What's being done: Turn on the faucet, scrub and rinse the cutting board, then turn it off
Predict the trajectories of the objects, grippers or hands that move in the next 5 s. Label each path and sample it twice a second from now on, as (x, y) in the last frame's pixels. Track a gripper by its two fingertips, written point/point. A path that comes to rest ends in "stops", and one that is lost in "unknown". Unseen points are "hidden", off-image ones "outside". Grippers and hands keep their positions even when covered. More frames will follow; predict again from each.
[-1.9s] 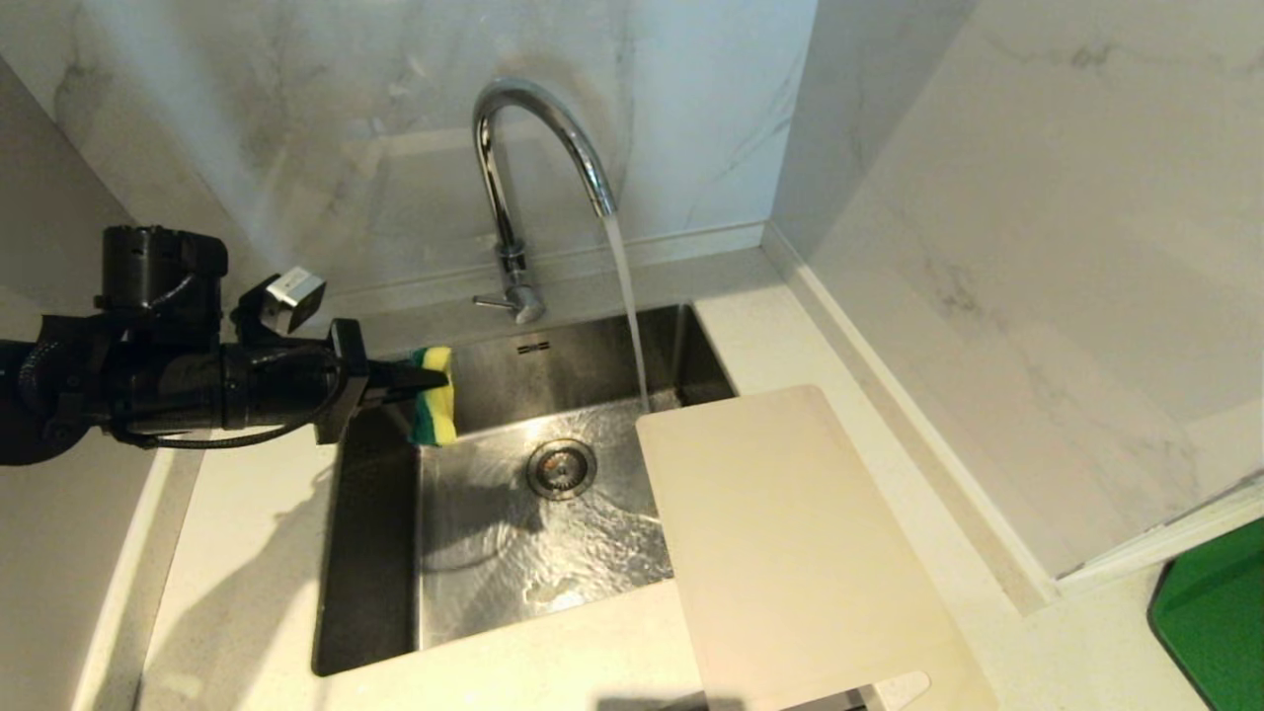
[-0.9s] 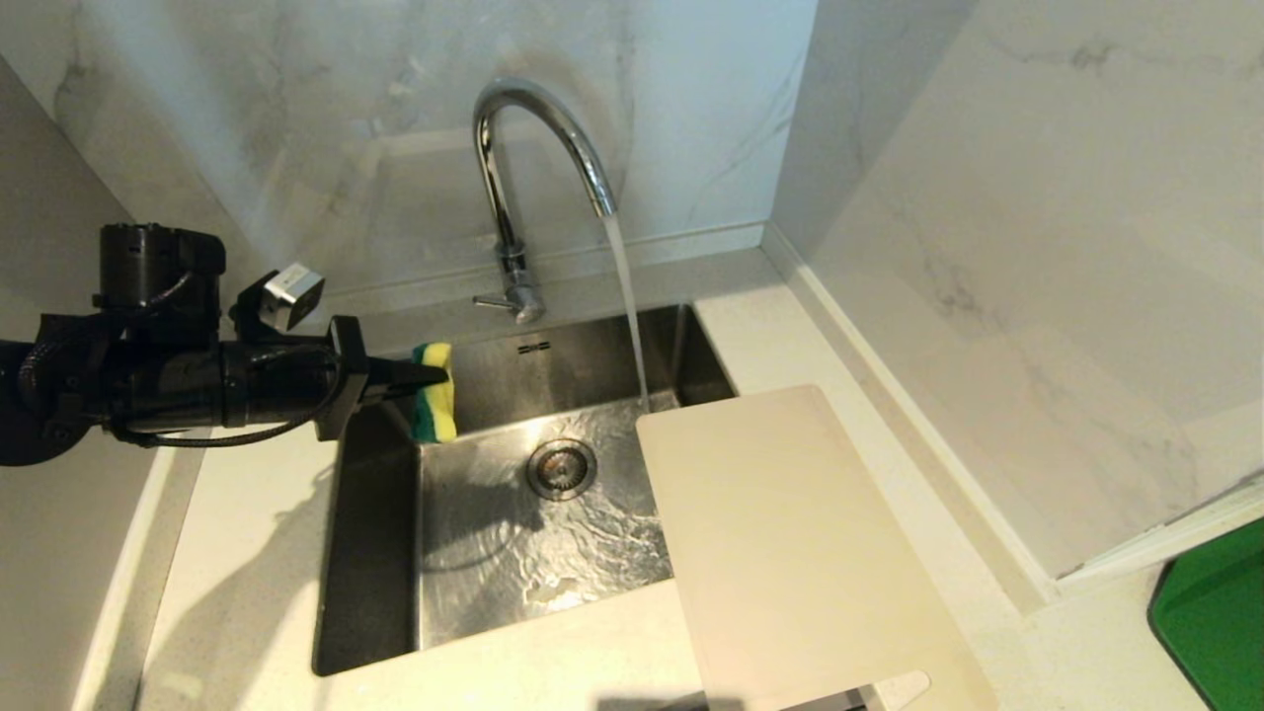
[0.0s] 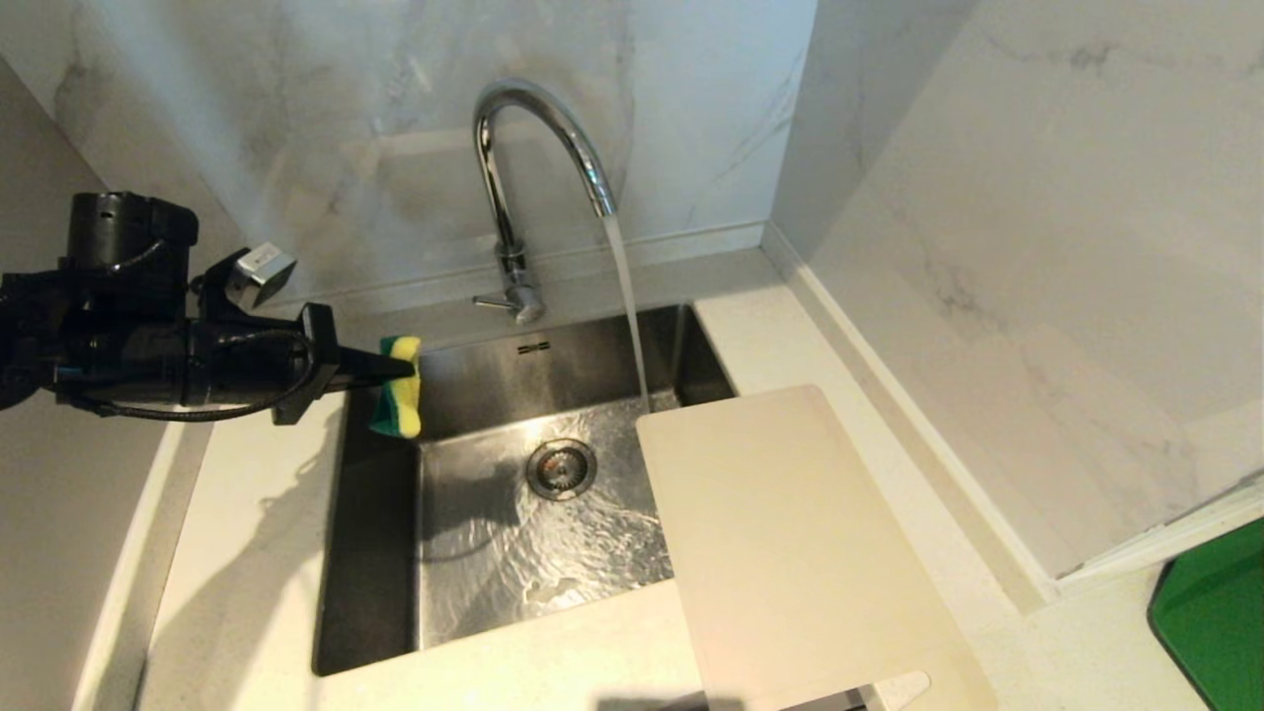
yellow and green sponge: (397, 387) (308, 443) (285, 483) (279, 502) (274, 507) stops
robot's left gripper: (401, 377)/(402, 375) (315, 433)/(317, 433) (292, 474)/(294, 474) (289, 495)/(291, 494) (250, 499)/(296, 489) (213, 465)/(282, 448) (279, 358)/(298, 346) (376, 262)/(377, 261) (469, 239)/(469, 238) (519, 304)/(520, 304) (527, 284)/(528, 283)

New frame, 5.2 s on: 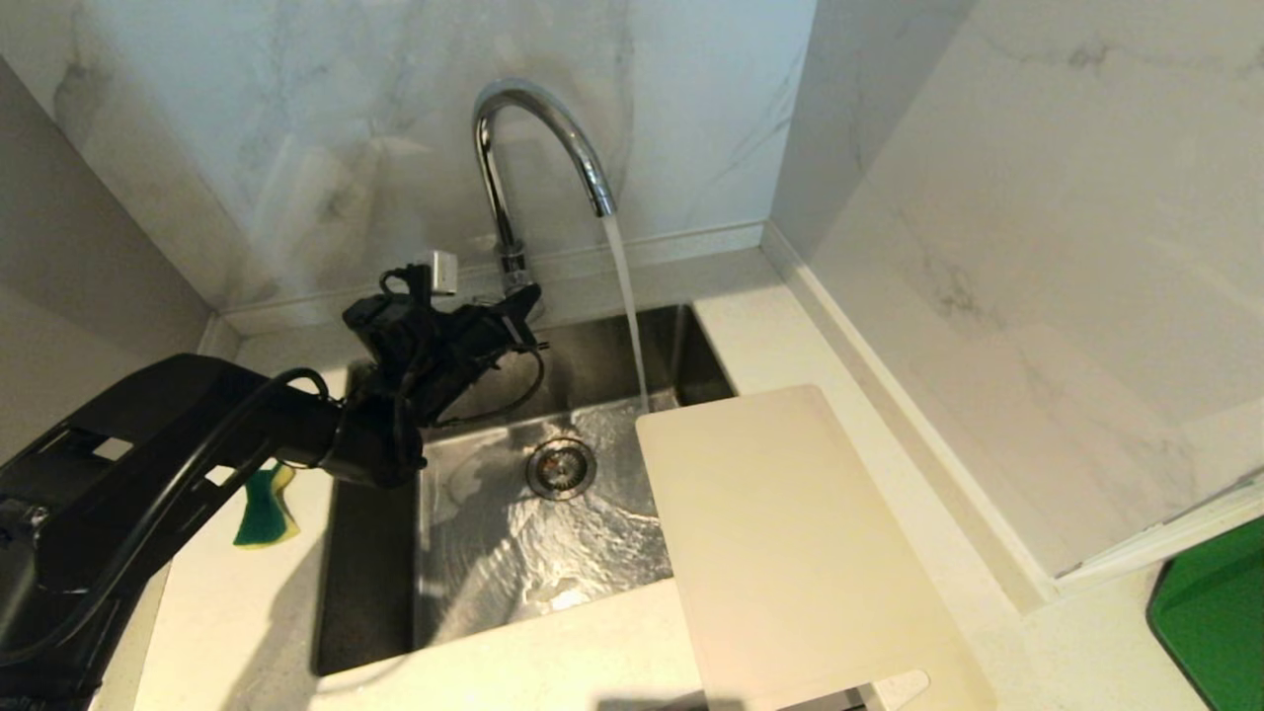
robot's left gripper: (535, 290)/(536, 290) (534, 292)/(535, 292) (508, 284)/(509, 284) (483, 283)/(484, 283) (488, 277)/(489, 277) (513, 240)/(514, 240) (414, 179)/(415, 179) (194, 102)/(196, 101) outside outside outside

